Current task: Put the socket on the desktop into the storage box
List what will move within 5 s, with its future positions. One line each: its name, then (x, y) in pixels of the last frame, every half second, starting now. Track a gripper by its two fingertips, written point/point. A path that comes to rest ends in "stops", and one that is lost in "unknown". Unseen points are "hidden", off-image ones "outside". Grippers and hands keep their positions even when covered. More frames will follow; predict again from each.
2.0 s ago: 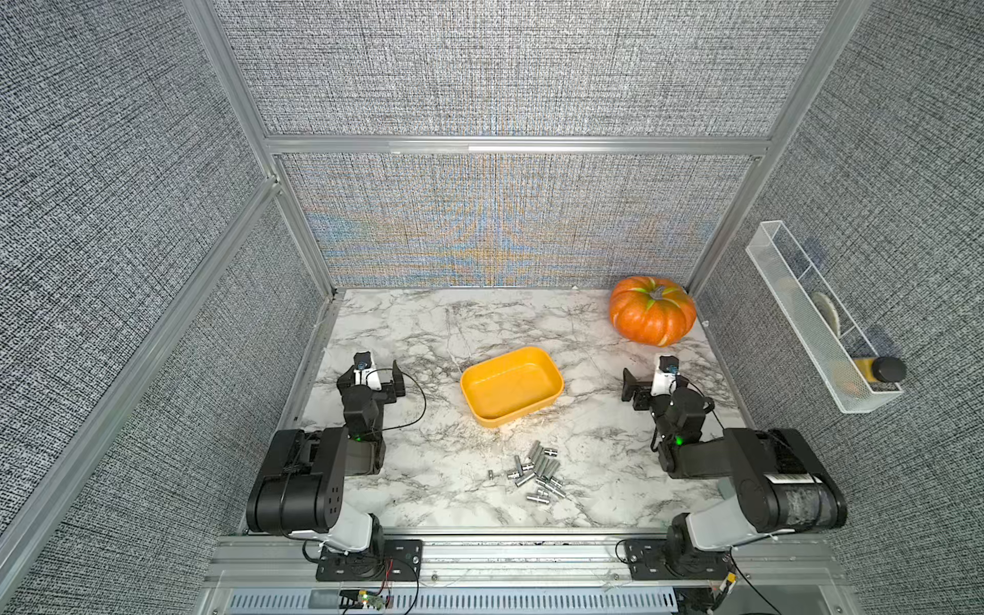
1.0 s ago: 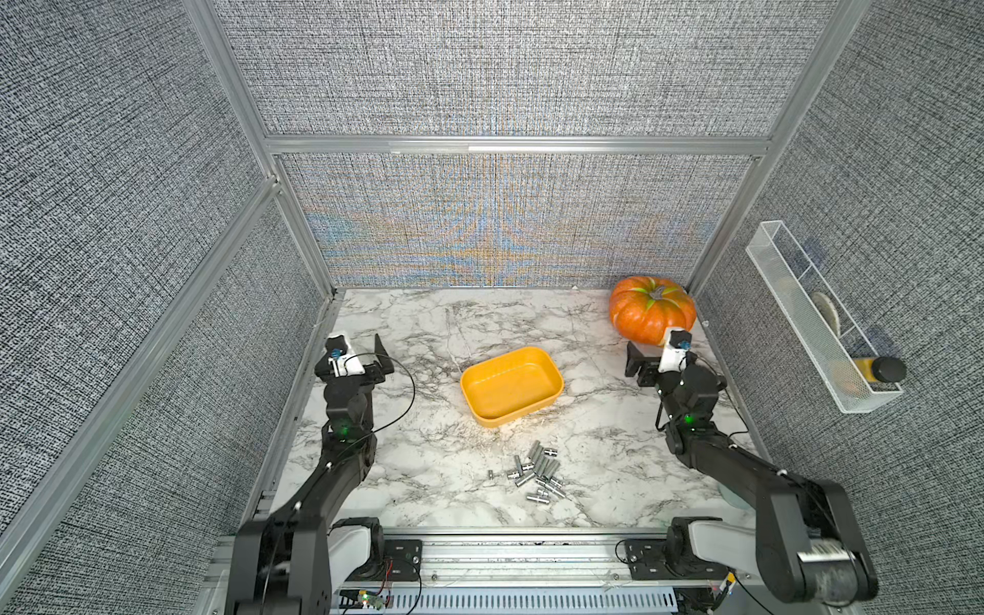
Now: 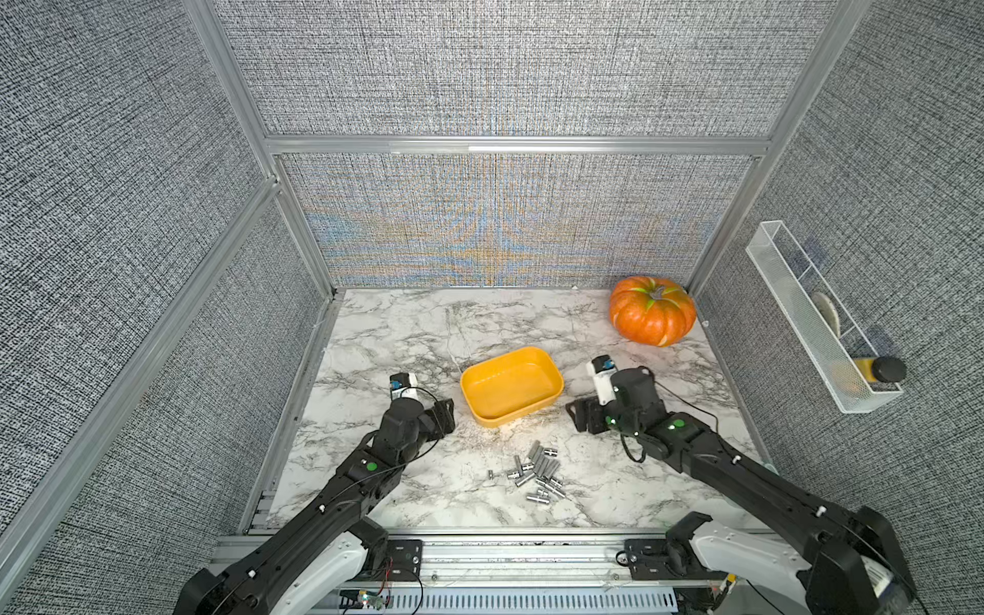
short silver socket: (550, 452) (550, 452) (550, 452) (550, 452) hidden hidden hidden hidden hidden hidden (511, 388)
robot's left gripper: (422, 409)/(451, 402) (455, 442)/(485, 438) (458, 445)/(487, 442) (467, 446)/(496, 444) (465, 450)/(494, 449) (463, 451)/(492, 450) (460, 452)/(489, 450) (445, 450)/(475, 445) (448, 452)/(477, 446) (458, 456)/(486, 454) (471, 461)/(493, 461)
robot's right gripper: (567, 407)/(595, 399) (547, 437)/(562, 427) (542, 443)/(555, 431) (544, 447)/(556, 436) (545, 452)/(556, 443) (547, 454)/(557, 446) (549, 449)/(554, 444) (554, 429)/(559, 427) (515, 375)/(520, 373) (507, 373)/(514, 371) (515, 371)/(527, 368)

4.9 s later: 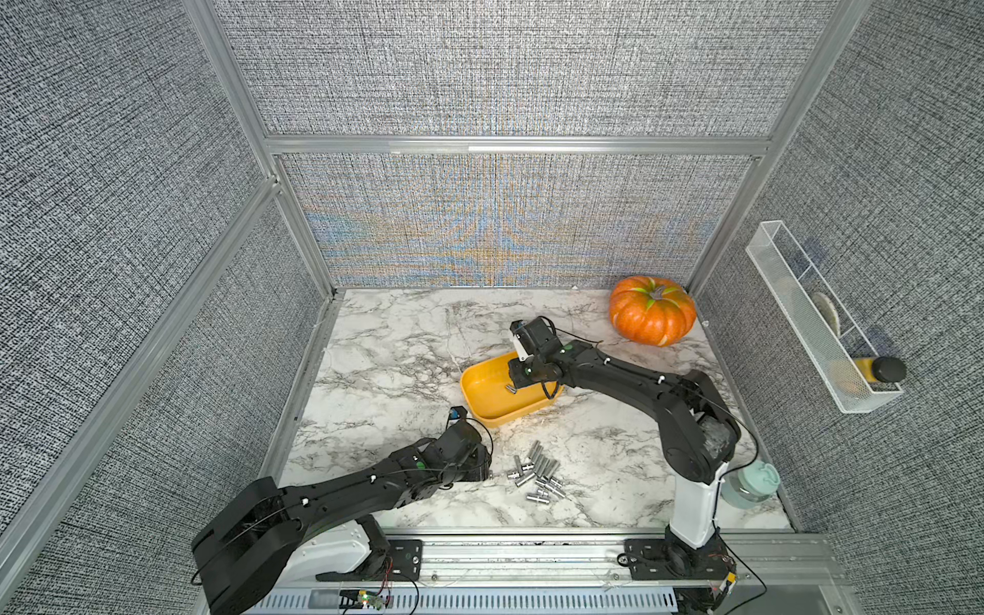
short silver socket: (510, 389) (514, 384) (517, 380) (525, 372) (532, 366) stops
tiny silver socket: (490, 475) hidden hidden hidden hidden hidden hidden hidden hidden (497, 389) (497, 389)
robot's left gripper: (468, 460)/(490, 459) (479, 472)/(494, 472) (486, 473)/(496, 474) (486, 475)/(493, 476) (487, 474)/(492, 475) (498, 442)/(503, 444) (503, 379)/(507, 379) (501, 385)/(512, 388) (486, 383)/(506, 390) (503, 453)/(519, 466) (506, 467)/(514, 477)
robot's right gripper: (510, 373)/(522, 370) (566, 395)/(579, 394) (598, 421)/(613, 423) (606, 427)/(621, 429) (609, 430)/(625, 433) (607, 430)/(622, 432) (600, 432)/(615, 434) (598, 439)/(614, 441) stops

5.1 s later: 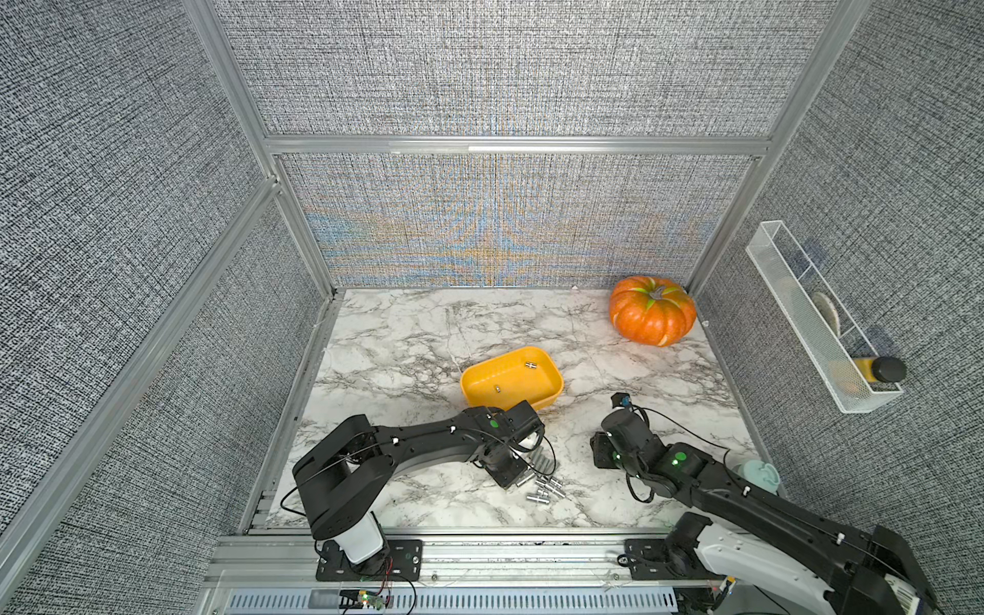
robot's left gripper: (504, 469)/(513, 479) (503, 472)/(511, 482) (505, 472)/(513, 482) (505, 472)/(512, 481) (508, 470)/(515, 479) (510, 470)/(516, 477) (510, 472)/(516, 478) (507, 454)/(513, 460) (514, 388)/(521, 391) (503, 384)/(516, 388) (498, 360)/(519, 365)
robot's right gripper: (591, 441)/(607, 442) (592, 442)/(608, 443) (593, 442)/(609, 443) (593, 442)/(609, 443) (594, 443)/(610, 445) (594, 443)/(610, 445) (594, 444)/(610, 445) (592, 446)/(608, 447) (589, 447)/(605, 448) (584, 452)/(600, 453) (555, 463)/(573, 456)

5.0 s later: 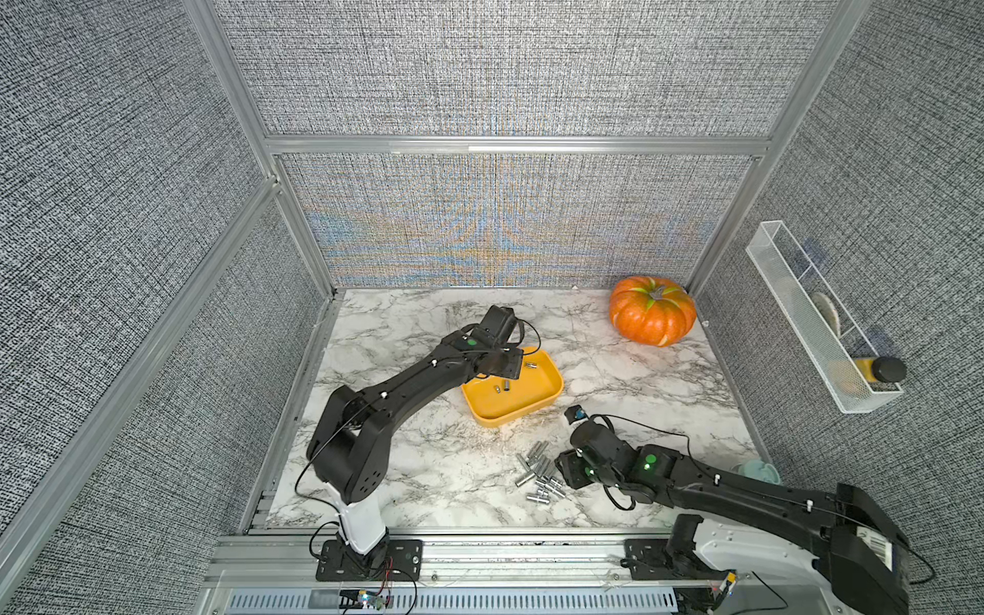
tiny silver socket: (497, 389) (494, 391) (491, 392) (487, 392) (484, 395) hidden hidden hidden hidden hidden (477, 403)
short silver socket: (506, 384) (501, 384) (497, 384) (492, 384) (486, 386) stops
long silver socket: (534, 450) (534, 450) (534, 450) (534, 450) (534, 450) (534, 450) (532, 449) (526, 443) (516, 433) (509, 427) (509, 427)
robot's left gripper: (498, 360)/(519, 365) (473, 417)/(497, 420) (473, 448)/(498, 451) (476, 451)/(500, 454) (477, 452)/(501, 455) (478, 450)/(503, 453) (480, 449)/(505, 451) (480, 449)/(505, 452) (480, 447)/(505, 450) (470, 440)/(496, 442) (463, 445)/(489, 445)
robot's right gripper: (555, 463)/(573, 456) (547, 473)/(565, 460) (543, 471)/(562, 458) (541, 472)/(559, 458) (541, 477)/(561, 461) (545, 472)/(565, 458) (546, 468)/(566, 455) (546, 462)/(565, 451) (551, 461)/(567, 453) (554, 430)/(573, 425) (510, 389)/(527, 384)

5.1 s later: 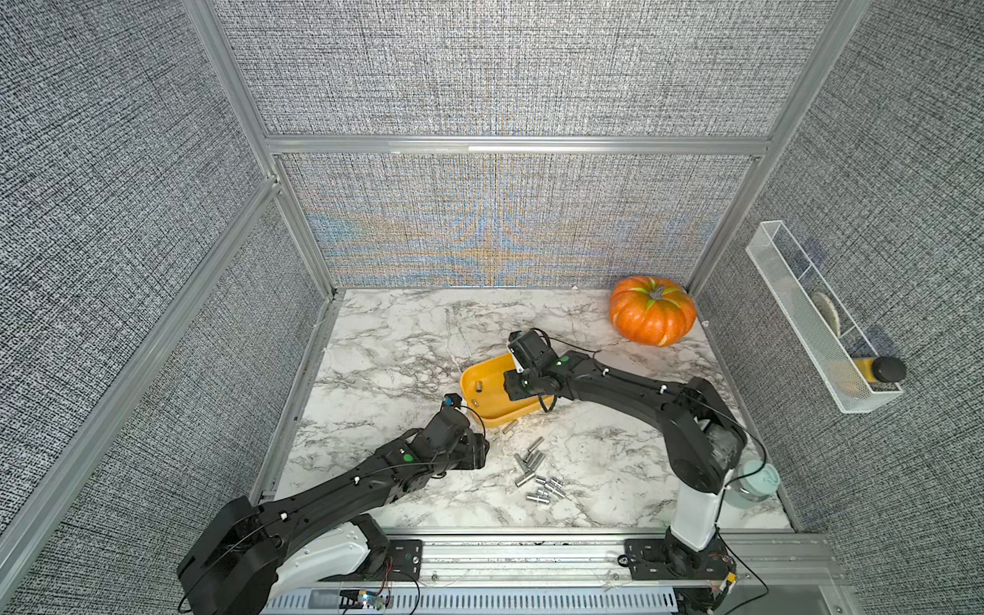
robot's right gripper: (506, 385)/(523, 381) (502, 382)/(523, 376) (530, 414)/(550, 407) (560, 481)/(576, 475) (552, 479)/(566, 473) (553, 481)/(563, 476) (553, 480)/(562, 476) (558, 480)/(565, 477) (569, 446)/(576, 445) (534, 375)/(541, 375) (520, 380)/(527, 379)

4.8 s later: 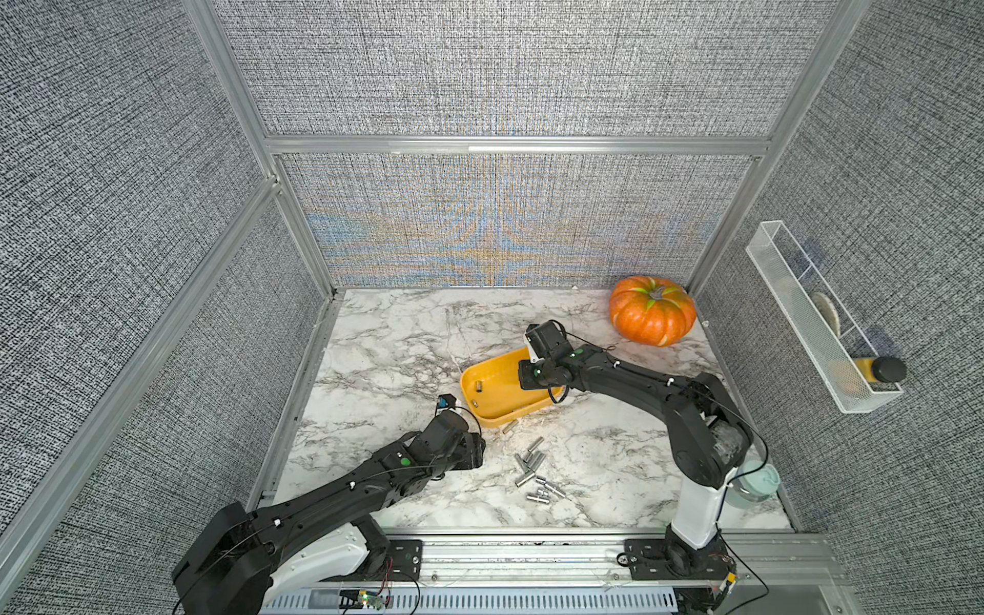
robot's right gripper: (520, 377)/(527, 377) (521, 382)/(540, 380) (546, 443)/(564, 434) (560, 496)/(576, 488) (554, 496)/(569, 487) (551, 493)/(565, 484) (552, 490)/(560, 485) (574, 457)/(578, 457) (553, 347)/(557, 348) (513, 367)/(518, 367) (518, 382)/(524, 381)

